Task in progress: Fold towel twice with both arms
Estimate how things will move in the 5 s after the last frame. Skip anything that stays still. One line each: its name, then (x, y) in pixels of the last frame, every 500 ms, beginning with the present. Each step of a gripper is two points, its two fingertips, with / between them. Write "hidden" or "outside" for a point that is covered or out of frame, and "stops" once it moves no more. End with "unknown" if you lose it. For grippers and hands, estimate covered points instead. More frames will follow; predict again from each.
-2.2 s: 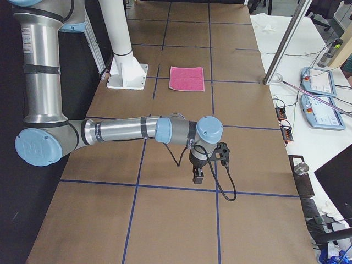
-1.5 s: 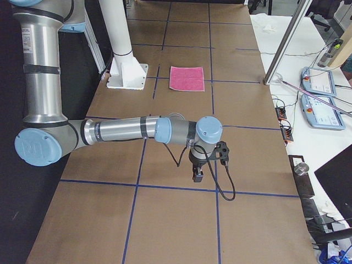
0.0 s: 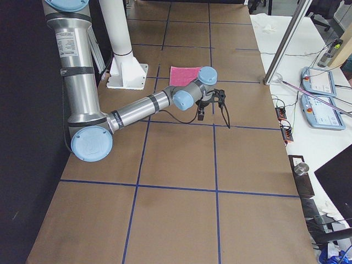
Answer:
robot's left gripper: outside outside/(192, 0) (194, 1)/(193, 5) (194, 2)/(193, 6) (194, 2)/(193, 6) (194, 2)/(193, 6) (194, 2)/(193, 6) (194, 2)/(193, 6) (197, 7)/(196, 10) (196, 21)/(198, 23) (186, 44)/(190, 48)
robot's right gripper: (200, 105)/(199, 119) (187, 83)/(184, 94) (176, 80)/(171, 90) (173, 85)/(169, 92) (174, 87)/(171, 91) (173, 87)/(171, 89) (172, 86)/(170, 90) (171, 87)/(169, 89) (171, 86)/(171, 86) stops

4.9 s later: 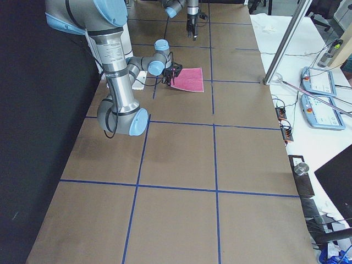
pink and grey towel: (186, 79) (186, 79) (186, 80) (186, 80) (186, 80) (186, 80) (187, 80) (189, 79) (191, 79) (194, 79) (195, 79)
robot's left gripper: (189, 38)/(194, 41) (176, 57)/(181, 61) (170, 63)/(174, 67) (170, 66)/(174, 70) (170, 68)/(173, 71) (170, 69)/(171, 70) (170, 69)/(170, 69) (174, 66)/(174, 66) (187, 66)/(187, 66) (193, 66)/(193, 66) (196, 65)/(197, 66)
robot's right gripper: (170, 86)/(169, 86) (169, 86)/(169, 86) (169, 86)/(169, 86) (170, 86)/(170, 86) (170, 86)/(170, 86) (170, 86)/(170, 86) (170, 86)/(170, 86) (173, 84)/(173, 84) (191, 84)/(191, 84) (200, 85)/(200, 85) (202, 86)/(202, 87)

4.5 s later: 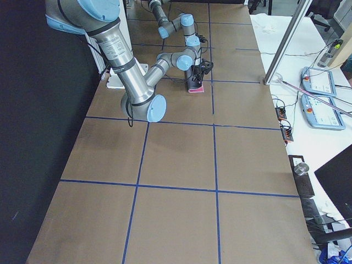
robot's left gripper: (193, 66)/(193, 66) (196, 65)/(198, 66) (194, 63)/(199, 66) (188, 66)/(194, 69) (186, 67)/(193, 69) (184, 69)/(190, 71) (185, 70)/(187, 71) (186, 69)/(186, 69) (189, 63)/(189, 63) (188, 68)/(188, 68) (188, 75)/(188, 75)
robot's right gripper: (200, 85)/(200, 85) (202, 86)/(201, 87) (205, 80)/(199, 88) (205, 80)/(199, 89) (205, 81)/(199, 90) (205, 81)/(199, 90) (205, 81)/(199, 90) (205, 81)/(199, 90) (209, 82)/(203, 92) stops

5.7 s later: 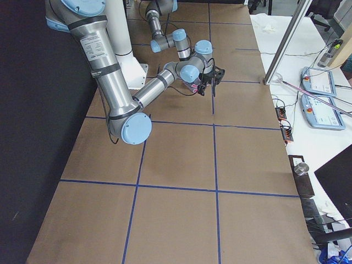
robot's left gripper: (191, 84)/(192, 85) (194, 80)/(197, 82) (197, 63)/(198, 65) (201, 43)/(201, 46) (209, 22)/(207, 26) (208, 0)/(205, 6) outside outside outside outside outside
robot's right gripper: (209, 84)/(203, 95) (210, 87)/(203, 98) (212, 100)/(208, 113) (208, 122)/(207, 136) (205, 141)/(205, 158) (202, 155)/(204, 173) (194, 164)/(196, 183) (192, 166)/(194, 185) (192, 166)/(194, 185) (192, 164)/(195, 183) (193, 158)/(195, 177)

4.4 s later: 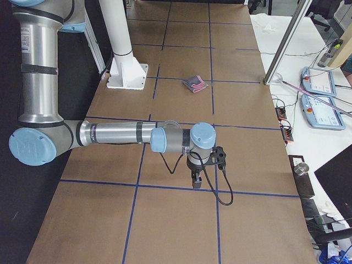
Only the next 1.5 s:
robot's right gripper: (192, 165)/(195, 184) (193, 160)/(196, 179) (191, 156)/(192, 175) (188, 157)/(187, 175)

